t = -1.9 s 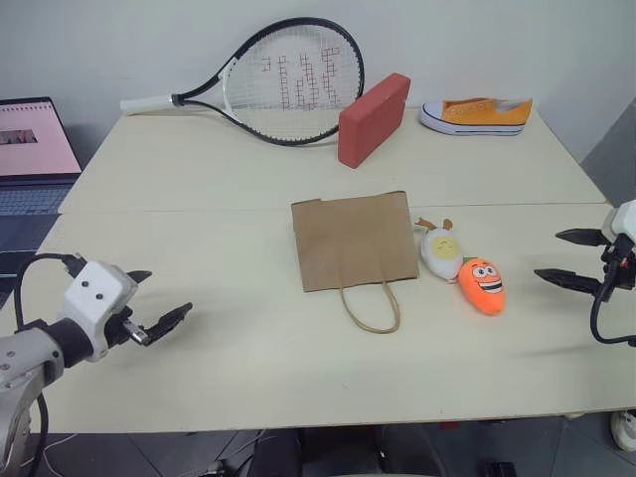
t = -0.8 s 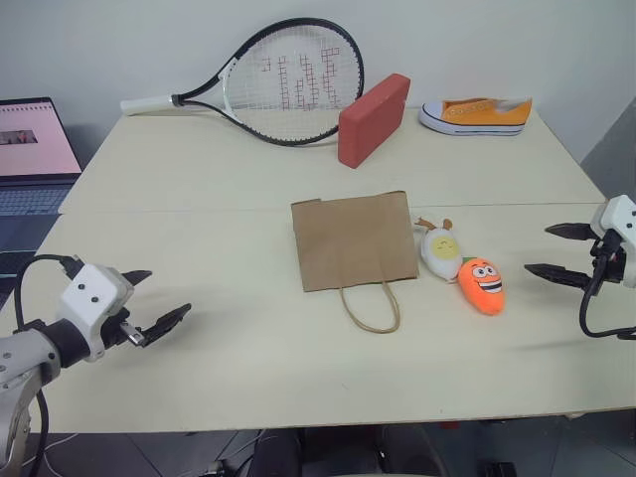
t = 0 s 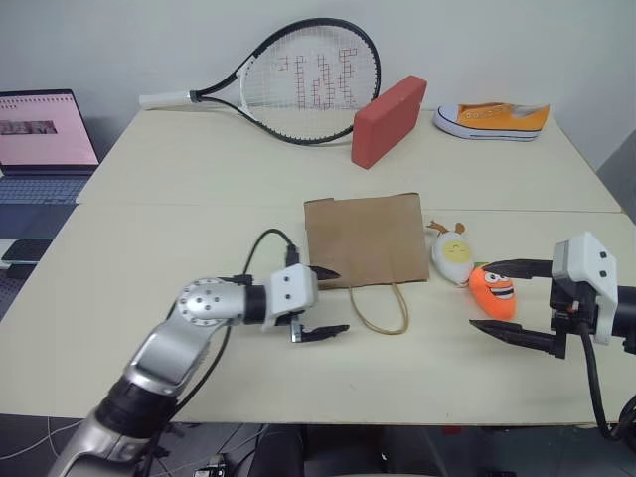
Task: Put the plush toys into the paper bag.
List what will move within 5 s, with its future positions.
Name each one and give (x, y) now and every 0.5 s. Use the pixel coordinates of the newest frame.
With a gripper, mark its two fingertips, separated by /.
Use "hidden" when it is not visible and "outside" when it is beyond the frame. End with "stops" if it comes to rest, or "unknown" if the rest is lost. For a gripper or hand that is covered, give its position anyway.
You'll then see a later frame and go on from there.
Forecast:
brown paper bag: (367, 241) (370, 241) (370, 240) (370, 239) (370, 235) (373, 230) (376, 228) (363, 219) (358, 217) (364, 228) (362, 223)
left gripper: (341, 275)/(350, 327) (376, 284)/(380, 335) (383, 284)/(386, 313) (390, 283)/(392, 292) (397, 256)/(398, 260) (399, 237)/(400, 241) (396, 211)/(397, 215) (387, 124)/(389, 129) (387, 105)/(389, 110) (399, 171)/(401, 175) (400, 187)/(402, 191)
right gripper: (482, 268)/(469, 321) (473, 289)/(458, 343) (467, 292)/(450, 344) (461, 295)/(442, 345) (427, 294)/(419, 309) (386, 265)/(379, 272) (381, 262)/(375, 265) (379, 262)/(373, 265) (377, 262)/(371, 265) (377, 263)/(370, 267) (438, 248)/(417, 269)

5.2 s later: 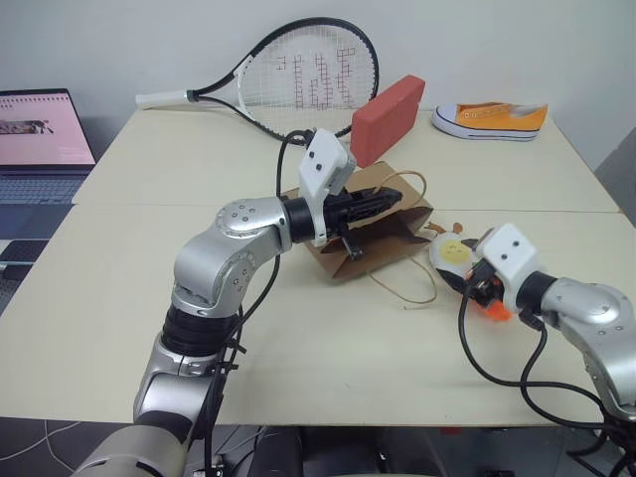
white egg plush toy: (450, 256) (450, 256) (458, 236) (407, 252) (385, 236) (372, 231) (368, 236) stops
orange carrot plush toy: (489, 291) (489, 291) (491, 293) (493, 293) (493, 293) (493, 293) (495, 293) (493, 291) (491, 285) (444, 268) (396, 241)
right gripper: (462, 241)/(436, 269) (467, 254)/(444, 271) (472, 240)/(463, 248) (422, 250)/(415, 261) (395, 231)/(388, 241) (396, 224)/(384, 239) (433, 241)/(410, 284) (518, 271)/(488, 306) (502, 284)/(495, 292) (457, 265)/(450, 275) (407, 241)/(400, 250)

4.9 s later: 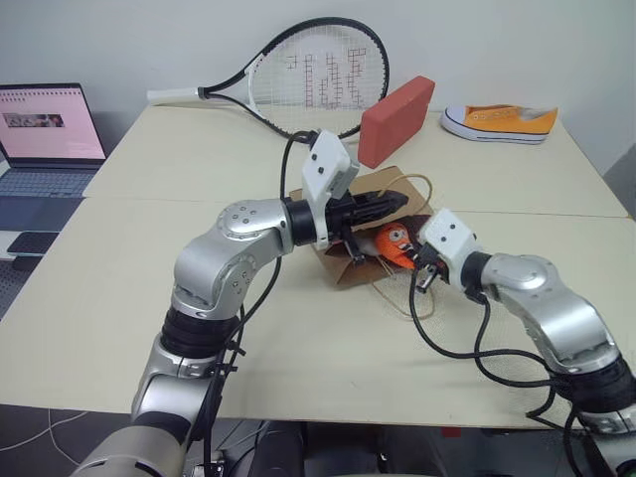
brown paper bag: (366, 225) (363, 224) (361, 225) (361, 225) (363, 225) (362, 225) (364, 224) (376, 227) (379, 250) (391, 245) (404, 243)
white egg plush toy: (369, 240) (367, 236) (363, 238) (363, 239) (364, 240) (363, 240) (365, 240) (375, 243) (374, 266) (382, 260) (389, 255)
orange carrot plush toy: (397, 245) (390, 224) (388, 227) (390, 226) (391, 229) (389, 229) (391, 228) (404, 225) (400, 240) (411, 234) (422, 230)
left gripper: (407, 197)/(408, 201) (406, 196)/(407, 200) (407, 196)/(408, 200) (408, 196)/(409, 200) (406, 196)/(407, 200) (405, 197)/(406, 201) (398, 190)/(399, 194) (389, 163)/(390, 167) (409, 155)/(410, 160) (422, 155)/(423, 160) (415, 149)/(422, 168)
right gripper: (410, 244)/(403, 253) (394, 228)/(385, 238) (407, 214)/(374, 245) (417, 220)/(388, 256) (429, 253)/(411, 297) (426, 271)/(405, 292) (417, 278)/(414, 282) (444, 261)/(441, 266) (475, 239)/(473, 243) (479, 226)/(477, 230) (492, 207)/(480, 218)

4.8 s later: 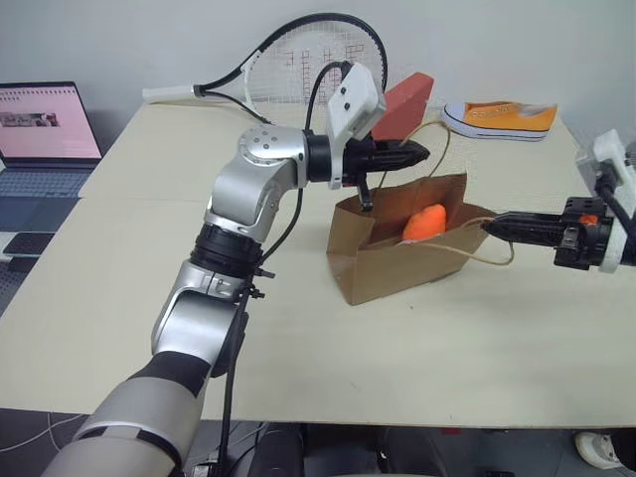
brown paper bag: (404, 241) (403, 246) (405, 245) (406, 244) (406, 244) (406, 244) (407, 244) (411, 243) (419, 262) (420, 270) (414, 264)
orange carrot plush toy: (423, 230) (419, 232) (420, 231) (421, 231) (421, 231) (421, 231) (421, 231) (424, 230) (434, 248) (438, 256) (434, 254)
left gripper: (428, 151)/(429, 156) (396, 145)/(410, 186) (352, 183)/(371, 223) (325, 216)/(348, 255) (338, 212)/(366, 246) (342, 214)/(369, 246) (351, 220)/(380, 249) (365, 231)/(369, 233) (370, 236)/(372, 239) (371, 238)/(373, 242) (357, 232)/(361, 247)
right gripper: (483, 223)/(481, 227) (505, 183)/(479, 206) (500, 201)/(479, 244) (487, 223)/(470, 282) (476, 230)/(460, 290) (468, 230)/(453, 292) (449, 235)/(436, 303) (449, 231)/(434, 298) (511, 239)/(489, 304) (545, 245)/(520, 309) (536, 244)/(512, 308)

